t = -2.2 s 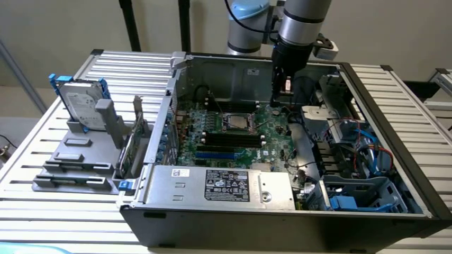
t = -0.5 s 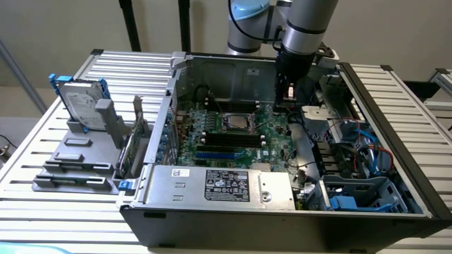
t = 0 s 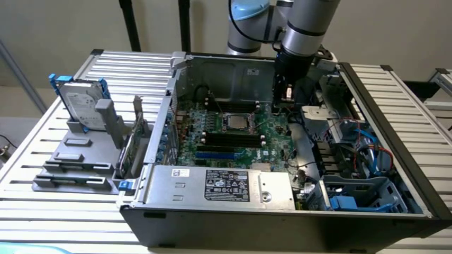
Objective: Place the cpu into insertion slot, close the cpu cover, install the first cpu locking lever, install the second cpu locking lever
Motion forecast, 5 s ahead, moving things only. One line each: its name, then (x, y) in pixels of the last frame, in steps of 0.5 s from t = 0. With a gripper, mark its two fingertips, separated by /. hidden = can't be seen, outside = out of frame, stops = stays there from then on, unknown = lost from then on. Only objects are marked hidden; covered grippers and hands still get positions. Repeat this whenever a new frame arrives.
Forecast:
metal cpu cover: (263, 117) (260, 116) (258, 115) (252, 114) (243, 120) (239, 122) stops
gripper: (273, 113)/(273, 113) (268, 113)/(268, 113) (265, 112)/(265, 112) (259, 112)/(259, 112) (253, 113)/(253, 112) (248, 113)/(248, 113) (241, 114)/(241, 114) (232, 114)/(232, 114) (228, 114)/(228, 114) (226, 115)/(226, 115) (224, 117)/(224, 117)

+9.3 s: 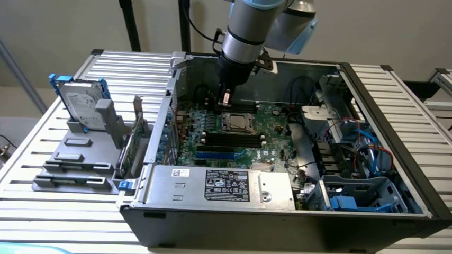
gripper: (217, 115)/(217, 114) (217, 115)/(217, 114) (216, 114)/(216, 114) (217, 114)/(217, 114) (215, 114)/(215, 114) (209, 110)/(209, 110) (206, 106)/(206, 106) (207, 105)/(207, 105) stops

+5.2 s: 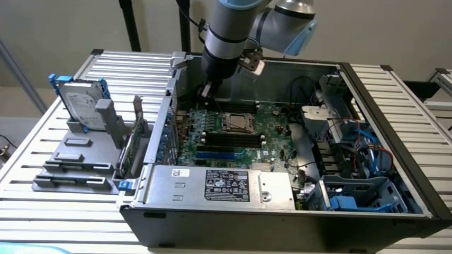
cpu locking lever: (218, 105) (218, 105) (218, 105) (218, 105) (218, 105) (218, 105) (219, 104) (222, 103) (227, 104) (232, 105) (232, 105)
gripper: (209, 102)/(209, 102) (208, 102)/(208, 102) (205, 102)/(205, 102) (205, 99)/(205, 99) (206, 97)/(206, 97) (207, 97)/(207, 97) (210, 97)/(210, 97) (216, 97)/(216, 97) (223, 97)/(223, 97) (228, 98)/(228, 97) (227, 99)/(227, 99)

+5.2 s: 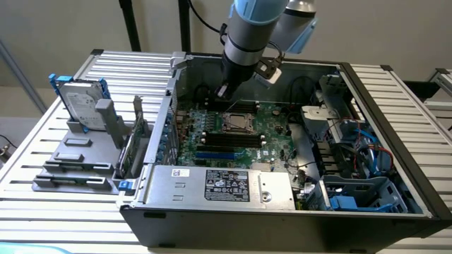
gripper: (227, 100)/(227, 100) (227, 103)/(227, 102) (226, 105)/(226, 105) (226, 108)/(226, 108) (225, 110)/(226, 110) stops

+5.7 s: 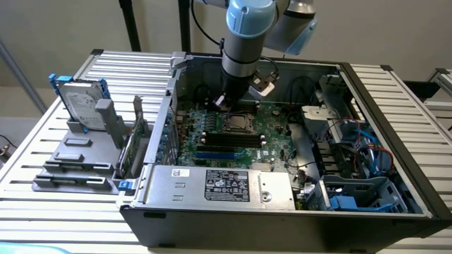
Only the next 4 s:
gripper: (229, 112)/(229, 112) (230, 113)/(230, 113) (232, 113)/(232, 113) (234, 113)/(234, 113) (236, 113)/(236, 113) (239, 114)/(239, 113) (241, 114)/(241, 114) stops

